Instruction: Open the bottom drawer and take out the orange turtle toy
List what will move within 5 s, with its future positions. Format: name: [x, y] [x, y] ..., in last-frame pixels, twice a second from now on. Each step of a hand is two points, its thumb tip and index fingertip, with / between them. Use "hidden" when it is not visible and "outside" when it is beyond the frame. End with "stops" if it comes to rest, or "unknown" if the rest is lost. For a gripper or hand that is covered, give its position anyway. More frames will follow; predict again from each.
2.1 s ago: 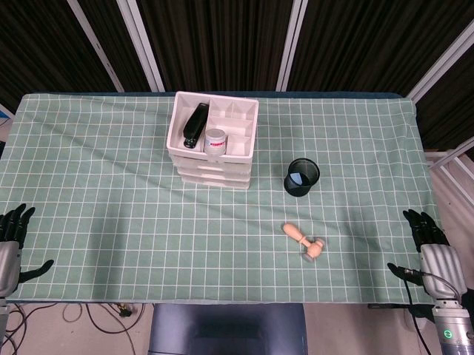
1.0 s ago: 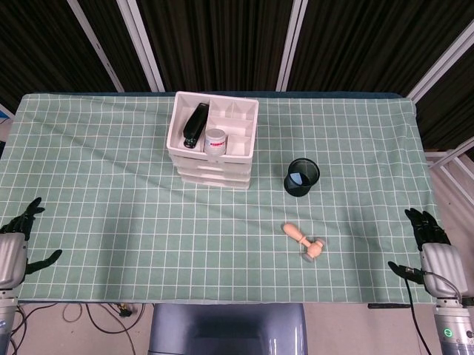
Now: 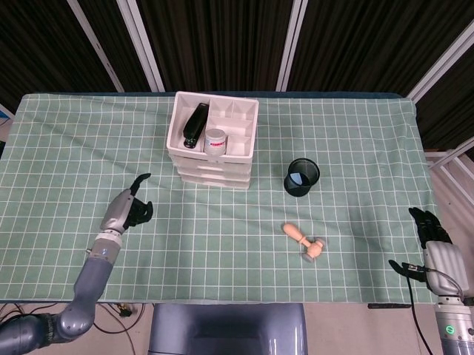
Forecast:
white drawer cabinet: [213, 140] [213, 140] [213, 140] [213, 140] [213, 140] [213, 140] [214, 140] [218, 143] [221, 145] stops
clear plastic drawer: [217, 167] [217, 167] [217, 167] [217, 167] [217, 167] [217, 167] [218, 167] [220, 172] [221, 180] stops
orange turtle toy: hidden hidden hidden hidden hidden hidden hidden [216, 181] [218, 188] stops
left robot hand: [150, 202]/[150, 175] [186, 197]/[186, 175] [203, 200]/[203, 181] [214, 201]/[215, 184] [220, 198]/[222, 184] [223, 199]/[223, 184] [225, 199]/[227, 185] [226, 203]/[230, 192] [225, 214]/[230, 201] [225, 219]/[232, 205] [224, 218]/[231, 202]

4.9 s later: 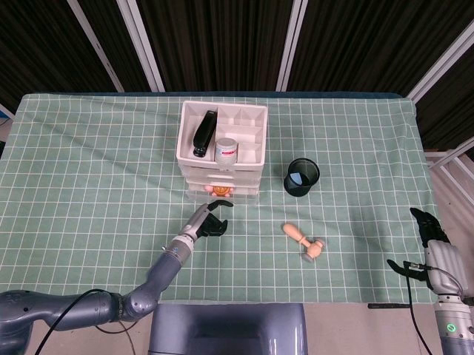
clear plastic drawer: [223, 182] [223, 182] [222, 184] [218, 191] [213, 202] [210, 212] stops
orange turtle toy: [220, 189] [220, 189] [218, 191] [213, 197] [208, 207] [205, 217] stops
left robot hand: [226, 220]/[233, 205] [217, 206]/[224, 189] [198, 208]/[204, 194] [186, 213]/[192, 201] [180, 221]/[186, 211] [177, 232]/[183, 222] [184, 231]/[185, 205] [192, 218]/[194, 195] [194, 220]/[197, 199] [195, 221]/[198, 203] [196, 223]/[198, 208]

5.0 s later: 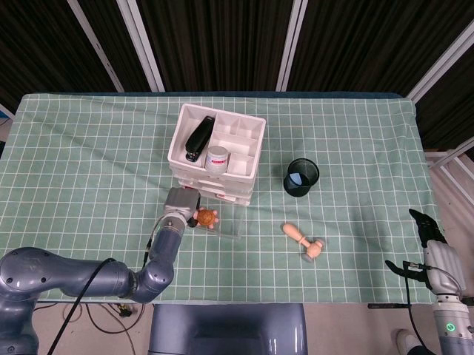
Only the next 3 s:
orange turtle toy: [205, 217] [206, 219] [207, 215] [186, 228] [159, 251] [160, 256] [160, 257]
left robot hand: [196, 223]/[198, 208] [196, 223]/[199, 211] [196, 219]/[201, 207] [174, 230]/[179, 219] [148, 252]/[152, 239] [146, 251]/[149, 228] [100, 257]/[95, 214]

